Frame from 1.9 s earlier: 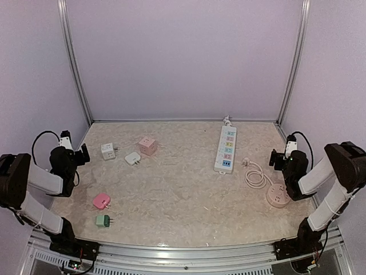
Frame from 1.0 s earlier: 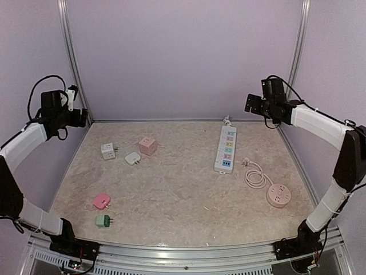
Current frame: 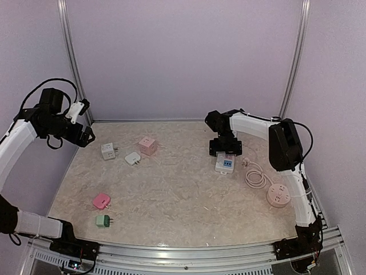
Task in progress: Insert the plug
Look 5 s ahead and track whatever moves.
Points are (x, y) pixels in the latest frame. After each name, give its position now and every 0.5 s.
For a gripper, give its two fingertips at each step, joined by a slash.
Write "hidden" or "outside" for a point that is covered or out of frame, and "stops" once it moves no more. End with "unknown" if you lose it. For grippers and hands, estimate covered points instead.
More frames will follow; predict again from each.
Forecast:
white power strip: (226, 150) (224, 153) (194, 180) (195, 194) stops
pink cube socket: (148, 146) (148, 146) (141, 148) (134, 151) stops
flat white plug adapter: (133, 159) (133, 159) (129, 160) (121, 164) stops
robot's left gripper: (76, 130)/(94, 138) (69, 127)/(88, 138) (66, 137)/(84, 149) (65, 147)/(82, 159) (62, 158)/(78, 172) (61, 167)/(78, 181) (76, 177)/(90, 192) (97, 189)/(102, 207) (109, 206)/(106, 227) (103, 215)/(100, 225) (106, 215)/(103, 224)
robot's right gripper: (217, 155)/(237, 155) (216, 162)/(233, 160) (198, 193)/(208, 181) (211, 206)/(209, 190) (207, 196)/(204, 175) (187, 168)/(202, 154) (197, 172)/(216, 168) (201, 177)/(222, 173) (193, 177)/(213, 173) stops

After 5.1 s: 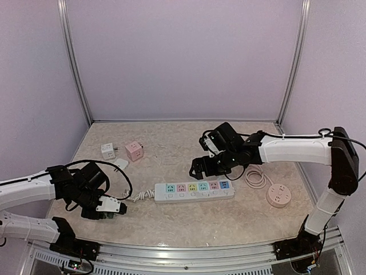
green plug adapter: (106, 213) hidden (140, 148) (145, 144) (150, 147) (168, 149) (172, 140) (175, 140) (171, 143) (169, 144) (169, 148)
robot's left gripper: (106, 206)/(104, 216) (110, 137)/(109, 149) (138, 138)/(135, 148) (146, 135)/(143, 145) (145, 124)/(141, 154) (154, 135)/(155, 163) (166, 138)/(167, 152) (172, 141)/(172, 147) (168, 143)/(168, 151) (167, 143)/(168, 152) (166, 143)/(167, 162)
robot's right gripper: (190, 174)/(210, 171) (171, 132)/(186, 133) (152, 139)/(164, 136) (147, 148)/(153, 145) (154, 155)/(157, 152) (173, 153)/(174, 147) (176, 148)/(176, 141) (177, 148)/(177, 141) (182, 155)/(185, 135) (173, 149)/(175, 135) (173, 152)/(173, 145)

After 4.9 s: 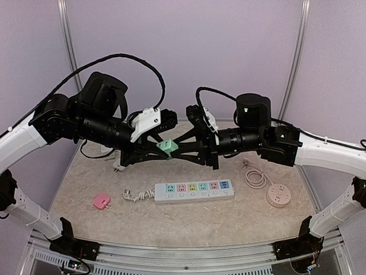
green plug adapter: (168, 148) (175, 148) (176, 139) (173, 144) (156, 163) (164, 171) (168, 179) (169, 183) stops
robot's left gripper: (166, 148)/(166, 156) (165, 133)/(165, 157) (173, 133)/(173, 148) (172, 134)/(173, 141) (153, 159)/(154, 166) (158, 171)/(157, 177) (166, 173)/(166, 178) (168, 181)/(168, 186) (167, 181)/(167, 186) (168, 182)/(168, 187) (160, 179)/(160, 200)
robot's right gripper: (173, 152)/(173, 145) (180, 154)/(180, 146) (181, 145)/(181, 137) (182, 153)/(186, 129) (200, 155)/(219, 148) (208, 166)/(227, 162) (206, 168)/(226, 165) (200, 170)/(218, 163) (200, 170)/(218, 163) (201, 170)/(219, 163) (203, 170)/(222, 163)

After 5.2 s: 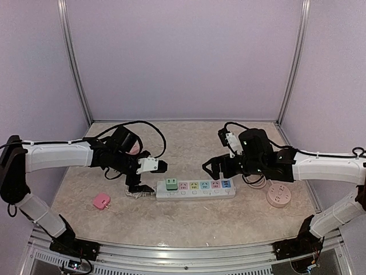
flat pink plug adapter: (102, 201) (102, 201) (102, 201) (102, 201) (100, 202) (99, 187) (104, 161) (119, 148) (136, 154) (137, 156) (139, 157)
robot's left gripper: (155, 167)/(152, 192) (90, 171)/(83, 196) (87, 177)/(83, 201) (103, 188)/(92, 208) (106, 195)/(95, 210) (108, 196)/(100, 209) (104, 143)/(100, 162) (125, 139)/(118, 158) (139, 145)/(132, 165) (140, 147)/(134, 167) (140, 145)/(136, 166)
robot's right gripper: (204, 166)/(223, 160) (194, 157)/(214, 153) (171, 178)/(192, 168) (161, 187)/(183, 175) (155, 183)/(178, 172) (161, 180)/(184, 172) (162, 152)/(185, 147) (148, 145)/(166, 136) (147, 155)/(163, 145) (141, 156)/(156, 148) (140, 156)/(142, 155)

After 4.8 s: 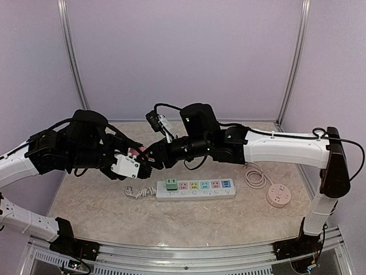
white power strip: (196, 190) (196, 190) (196, 190) (196, 190) (196, 190) (196, 190) (196, 190) (196, 190) (189, 192) (186, 193) (185, 194)
green plug adapter: (172, 184) (172, 184) (172, 184) (172, 184) (172, 184) (172, 184) (172, 184) (172, 184) (165, 184) (161, 185) (161, 186)
flat pink plug adapter: (137, 155) (142, 161) (152, 137) (150, 137) (150, 137) (134, 139) (132, 141) stops
round pink socket with cord: (278, 195) (278, 195) (278, 195) (278, 195) (278, 195) (278, 195) (278, 195) (277, 195) (256, 210) (253, 228) (253, 233)
robot's left gripper: (141, 146)/(136, 167) (135, 135)/(134, 168) (133, 130)/(135, 147) (142, 133)/(143, 140) (141, 134)/(141, 137) (125, 140)/(127, 144) (123, 141)/(125, 145) stops
robot's right gripper: (139, 158)/(146, 154) (145, 159)/(147, 158) (156, 140)/(157, 137) (153, 142)/(154, 139) (153, 146)/(163, 129) (252, 153)/(273, 154) (263, 176)/(272, 175) (264, 180)/(267, 180) (251, 193)/(252, 193) (242, 210)/(252, 210) (199, 212)/(206, 208)

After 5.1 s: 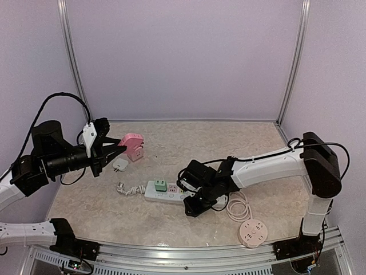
white power strip: (185, 194) (180, 173) (171, 159) stops
green plug adapter: (161, 186) (159, 170) (154, 161) (154, 161) (154, 161) (154, 161) hidden hidden hidden hidden hidden
flat pink plug adapter: (131, 143) (129, 140) (130, 141) (134, 146) (137, 152) (140, 155) (162, 159) (180, 166) (183, 171) (188, 167) (200, 163)
round pink socket with cord: (253, 233) (253, 233) (253, 233) (252, 230) (252, 226) (224, 201) (213, 195) stops
robot's left gripper: (123, 142)/(125, 146) (121, 140)/(123, 144) (122, 140)/(124, 144) (130, 151)/(131, 155) (130, 151)/(132, 155) (130, 153)/(132, 158) (156, 158)/(158, 163) (178, 167)/(179, 171) (180, 167)/(181, 171) (171, 148)/(177, 167) (186, 159)/(188, 173)
robot's right gripper: (187, 213)/(192, 210) (170, 185)/(176, 184) (188, 174)/(197, 172) (238, 204)/(251, 203) (236, 203)/(239, 203) (181, 185)/(188, 185) (191, 166)/(197, 151) (195, 172)/(195, 160) (190, 173)/(189, 166) (197, 166)/(197, 164) (207, 163)/(207, 160)

